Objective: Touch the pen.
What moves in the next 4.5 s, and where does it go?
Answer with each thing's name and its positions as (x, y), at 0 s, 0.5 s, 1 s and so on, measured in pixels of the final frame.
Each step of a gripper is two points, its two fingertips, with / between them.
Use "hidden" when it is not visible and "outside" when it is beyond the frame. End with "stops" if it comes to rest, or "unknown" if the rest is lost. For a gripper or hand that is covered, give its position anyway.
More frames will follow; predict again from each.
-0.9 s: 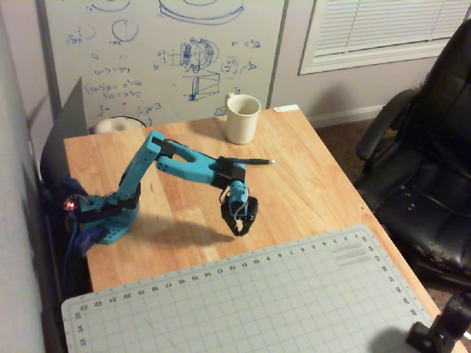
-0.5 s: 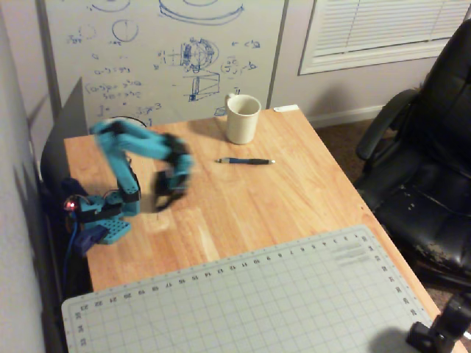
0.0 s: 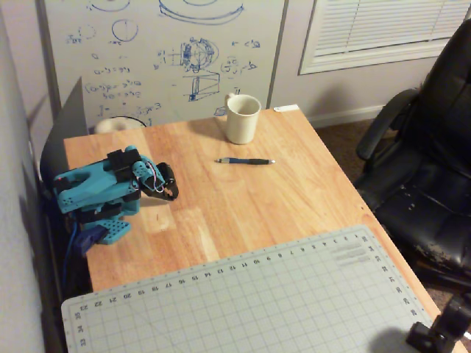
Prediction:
black robot gripper: (170, 199)/(174, 199) (170, 199)/(174, 199) (199, 173)/(203, 172) (229, 147)/(233, 145) (244, 142)/(248, 139) (250, 149)/(254, 147) (256, 157)/(260, 155) (258, 161)/(263, 158) stops

